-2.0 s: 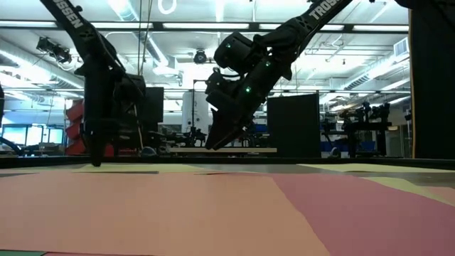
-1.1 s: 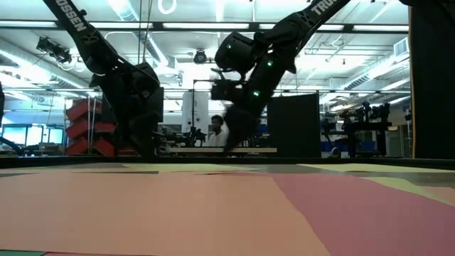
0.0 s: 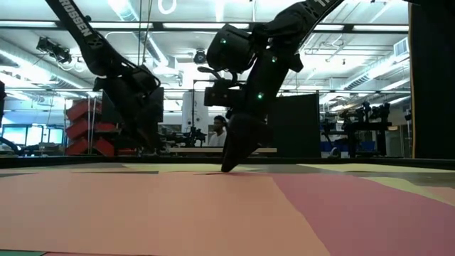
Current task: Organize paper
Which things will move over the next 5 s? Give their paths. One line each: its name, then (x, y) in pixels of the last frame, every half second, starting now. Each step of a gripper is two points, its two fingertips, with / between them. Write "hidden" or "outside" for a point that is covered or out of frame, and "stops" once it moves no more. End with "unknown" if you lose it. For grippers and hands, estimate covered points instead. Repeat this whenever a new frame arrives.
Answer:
yellow paper sheet: (185, 168) (188, 168) (191, 167) (191, 167) (191, 164) (192, 156) (193, 154) (196, 150) (198, 146) (201, 144) (204, 138)
robot's left gripper: (154, 152)/(160, 149) (157, 166)/(163, 163) (158, 159)/(164, 157) (154, 166)/(160, 165) (153, 169)/(159, 165) (153, 169)/(159, 164) (157, 160)/(161, 152) (167, 145)/(169, 133) (172, 138)/(172, 125) (178, 134)/(178, 116) (184, 124)/(184, 102)

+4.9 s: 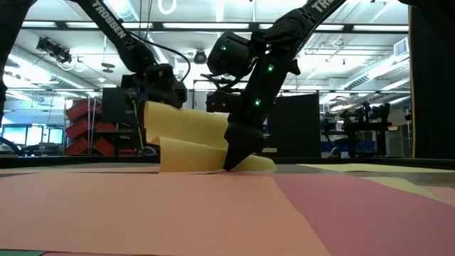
yellow paper sheet: (203, 139) (205, 132) (205, 132) (199, 133) (197, 141) (195, 146) (195, 145) (195, 142) (195, 139) stops
robot's left gripper: (181, 129)/(181, 107) (193, 109)/(191, 86) (192, 115)/(192, 93) (184, 119)/(186, 97) (181, 133)/(185, 122) (178, 142)/(179, 141) (172, 145)/(172, 145) (170, 138)/(170, 138) (175, 123)/(175, 123) stops
robot's right gripper: (227, 169)/(229, 159) (227, 170)/(229, 160) (227, 170)/(229, 160) (227, 170)/(229, 160) (227, 170)/(229, 160) (227, 170)/(229, 160) (222, 129)/(228, 124) (224, 126)/(232, 130) (238, 114)/(245, 121) (233, 127)/(236, 136) (234, 131)/(238, 140)

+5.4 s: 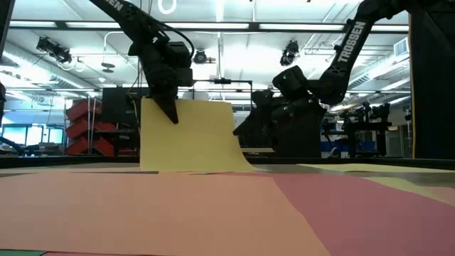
yellow paper sheet: (191, 137) (190, 137) (189, 136) (193, 131) (200, 123) (208, 116) (209, 116) (211, 116) (213, 116) (206, 132) (203, 139)
robot's left gripper: (176, 123)/(176, 123) (178, 122)/(178, 122) (177, 122)/(177, 122) (176, 122)/(176, 122) (198, 92)/(198, 92) (206, 77)/(206, 77) (218, 69)/(218, 69) (231, 67)/(231, 67) (228, 67)/(228, 66) (225, 69)/(225, 66) (201, 47)/(200, 43)
robot's right gripper: (233, 133)/(237, 142) (226, 131)/(231, 140) (227, 134)/(228, 135) (224, 112)/(224, 112) (225, 96)/(225, 96) (228, 76)/(228, 76) (237, 65)/(237, 65) (237, 66)/(237, 66) (241, 75)/(241, 75) (222, 107)/(222, 107) (222, 116)/(222, 116)

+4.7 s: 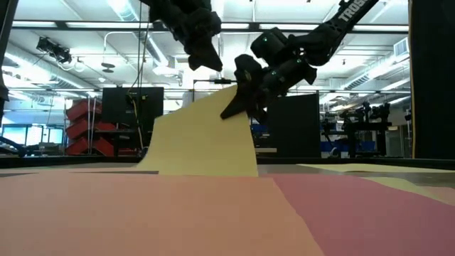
robot's left gripper: (219, 69)/(220, 66) (180, 58)/(179, 54) (150, 114)/(152, 106) (143, 147)/(150, 133) (155, 148)/(159, 133) (152, 161)/(154, 145) (163, 148)/(162, 134) (170, 135)/(170, 135) (174, 128)/(174, 128) (179, 117)/(179, 117) (179, 117)/(179, 117)
robot's right gripper: (221, 117)/(221, 117) (221, 116)/(221, 116) (220, 114)/(220, 114) (220, 113)/(220, 113) (220, 113)/(220, 113) (219, 111)/(219, 111) (219, 112)/(219, 112) (222, 116)/(222, 116) (226, 109)/(227, 113) (243, 123)/(246, 131) (228, 135)/(232, 145)

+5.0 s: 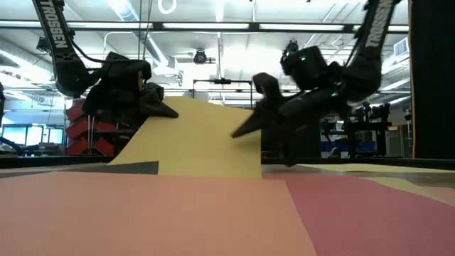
yellow paper sheet: (196, 140) (193, 129) (191, 116) (196, 105) (209, 103) (224, 101) (247, 104) (272, 108) (301, 115) (330, 121) (356, 125)
robot's left gripper: (179, 117)/(179, 117) (179, 117)/(179, 117) (192, 90)/(192, 90) (190, 76)/(190, 76) (192, 75)/(192, 75) (210, 55)/(210, 55) (219, 65)/(219, 65) (253, 68)/(253, 68) (273, 74)/(273, 74) (295, 78)/(295, 78) (289, 87)/(289, 87)
robot's right gripper: (228, 135)/(232, 145) (205, 113)/(205, 115) (209, 93)/(209, 93) (218, 69)/(218, 69) (234, 72)/(234, 72) (239, 66)/(239, 66) (261, 60)/(261, 60) (274, 70)/(274, 70) (306, 77)/(306, 77) (325, 88)/(325, 88) (352, 91)/(352, 91)

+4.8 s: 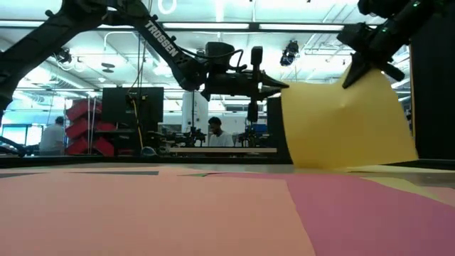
yellow paper sheet: (347, 122) (370, 129) (366, 140) (365, 139) (364, 137) (367, 133) (366, 137) (351, 165) (347, 169) stops
robot's left gripper: (289, 86)/(289, 86) (287, 89)/(287, 89) (287, 88)/(287, 88) (286, 98)/(286, 98) (283, 119)/(283, 119) (284, 119)/(284, 119) (285, 118)/(285, 118) (285, 117)/(285, 117) (275, 139)/(275, 139) (254, 148)/(254, 148) (259, 147)/(259, 147)
robot's right gripper: (345, 88)/(345, 88) (356, 92)/(356, 92) (373, 105)/(373, 105) (370, 106)/(370, 106) (360, 104)/(360, 104) (350, 107)/(352, 107) (346, 109)/(354, 110) (351, 112)/(363, 113) (354, 118)/(360, 119) (379, 135)/(379, 135) (399, 146)/(399, 146)

